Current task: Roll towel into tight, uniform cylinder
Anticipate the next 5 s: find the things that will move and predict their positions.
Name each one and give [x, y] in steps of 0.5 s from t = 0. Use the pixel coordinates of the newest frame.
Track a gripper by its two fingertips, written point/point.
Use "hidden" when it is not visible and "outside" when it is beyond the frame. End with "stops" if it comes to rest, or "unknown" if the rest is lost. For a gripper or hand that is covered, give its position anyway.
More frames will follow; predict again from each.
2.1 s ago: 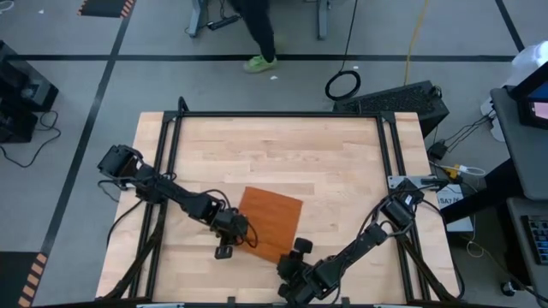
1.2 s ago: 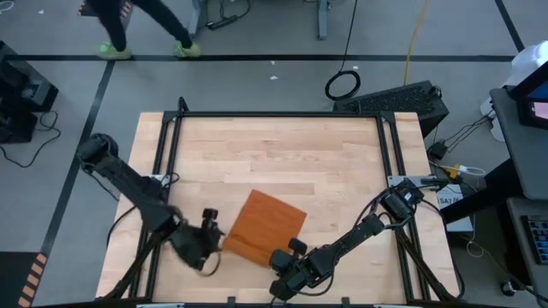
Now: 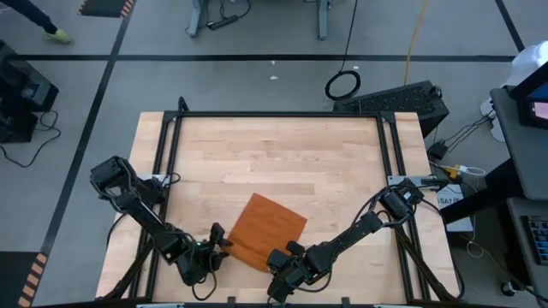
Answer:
robot's left gripper: [233, 244]/[229, 255] [234, 250]/[231, 255] [233, 252]/[232, 253] [236, 246]/[235, 247] [236, 245]/[236, 246] [238, 239]/[237, 246] [222, 246]/[215, 260] [229, 258]/[224, 273] [239, 242]/[236, 255] [242, 238]/[240, 246] [236, 251]/[236, 251]
robot's right gripper: [274, 273]/[274, 273] [274, 275]/[274, 275] [281, 278]/[282, 270] [274, 272]/[276, 261] [275, 263]/[277, 255] [279, 257]/[279, 256] [279, 263]/[279, 263] [280, 263]/[280, 263] [276, 261]/[277, 261] [277, 264]/[277, 264] [280, 266]/[281, 261]

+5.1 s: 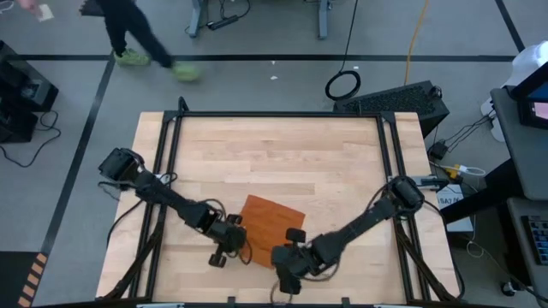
robot's left gripper: [237, 249]/[236, 250] [236, 248]/[235, 249] [236, 247]/[236, 248] [239, 243]/[237, 250] [232, 230]/[227, 243] [230, 247]/[224, 259] [236, 245]/[234, 251] [233, 253]/[233, 255] [236, 254]/[236, 255] [238, 252]/[238, 253] [239, 248]/[239, 250]
robot's right gripper: [280, 267]/[280, 260] [279, 276]/[281, 263] [277, 261]/[279, 252] [278, 259]/[279, 255] [278, 262]/[278, 262] [277, 269]/[278, 268] [275, 267]/[276, 267] [272, 267]/[274, 257] [278, 283]/[282, 268] [284, 274]/[289, 260] [283, 265]/[285, 260]

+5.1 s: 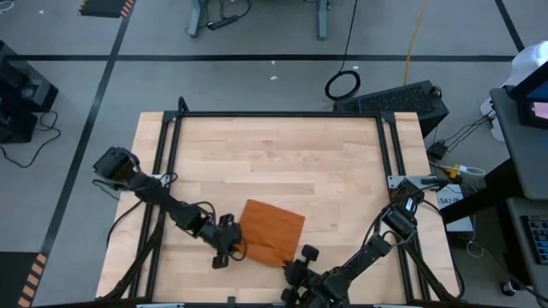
robot's left gripper: [239, 248]/[238, 250] [234, 245]/[232, 260] [230, 256]/[225, 273] [239, 248]/[235, 263] [242, 243]/[239, 257] [246, 244]/[242, 258] [247, 251]/[246, 253] [244, 256]/[243, 257] [245, 248]/[245, 249] stops
robot's right gripper: [284, 263]/[285, 261] [287, 268]/[287, 267] [284, 270]/[284, 270] [282, 268]/[282, 268] [281, 268]/[281, 267] [280, 269]/[280, 268] [282, 272]/[282, 271] [284, 283]/[287, 270] [278, 280]/[282, 266] [279, 269]/[284, 256] [279, 261]/[284, 253]

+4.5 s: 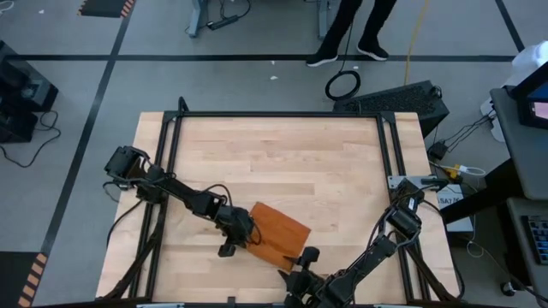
orange towel: [275, 237] [274, 235] [275, 237] [277, 238] [277, 240] [277, 244] [278, 251] [279, 246] [280, 241] stops
robot's left gripper: [245, 246]/[245, 247] [246, 246]/[246, 247] [252, 244]/[249, 252] [247, 245]/[242, 260] [244, 246]/[240, 259] [246, 253]/[246, 254] [247, 253]/[247, 254] [250, 246]/[250, 246] [251, 246]/[250, 247] [254, 240]/[253, 246] [242, 229]/[236, 245]
robot's right gripper: [279, 269]/[284, 256] [279, 261]/[284, 253] [285, 260]/[286, 260] [289, 263]/[289, 262] [287, 267]/[288, 266] [286, 269]/[287, 268] [286, 290]/[289, 279] [279, 278]/[283, 268] [282, 273]/[289, 259] [286, 266]/[292, 256] [288, 261]/[289, 260]

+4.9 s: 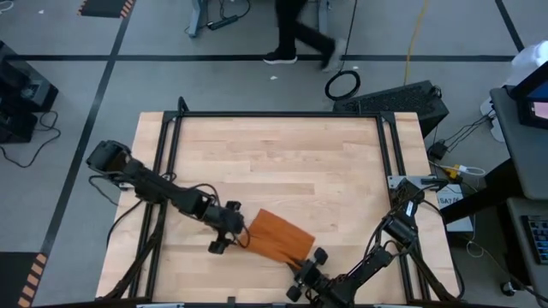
robot's left gripper: [242, 230]/[236, 245] [234, 241]/[229, 259] [242, 238]/[238, 254] [247, 240]/[245, 246] [240, 253]/[240, 256] [244, 248]/[243, 251] [247, 243]/[246, 246] [249, 236]/[249, 242] [248, 236]/[248, 238] [243, 237]/[243, 238] [241, 242]/[241, 243]
robot's right gripper: [288, 261]/[290, 259] [288, 263]/[289, 261] [287, 264]/[289, 262] [288, 264]/[289, 262] [292, 284]/[296, 274] [283, 277]/[290, 265] [287, 267]/[292, 260] [285, 277]/[289, 270] [299, 281]/[308, 266] [299, 252]/[302, 249] [301, 269]/[306, 263]

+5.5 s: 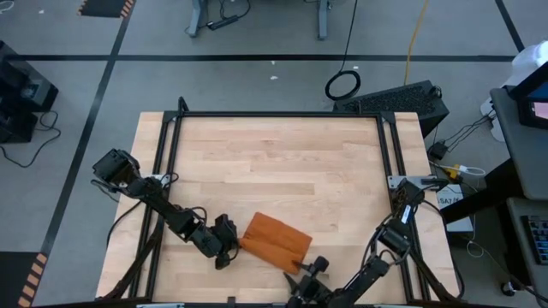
orange towel: [276, 243] [276, 240] [277, 238] [278, 238] [279, 238] [279, 238] [279, 238] [282, 238] stops
robot's left gripper: [240, 247]/[240, 248] [241, 242]/[241, 247] [232, 240]/[230, 255] [243, 242]/[240, 254] [249, 230]/[245, 241] [249, 240]/[249, 240] [244, 244]/[244, 244] [251, 246]/[251, 246] [255, 247]/[255, 247] [255, 247]/[255, 247] [257, 246]/[255, 254]
robot's right gripper: [284, 269]/[292, 258] [290, 263]/[293, 259] [292, 262]/[293, 261] [292, 262]/[293, 261] [293, 263]/[294, 262] [293, 266]/[294, 265] [298, 268]/[303, 261] [305, 275]/[310, 265] [303, 260]/[304, 249] [304, 252]/[306, 239] [304, 253]/[304, 249]

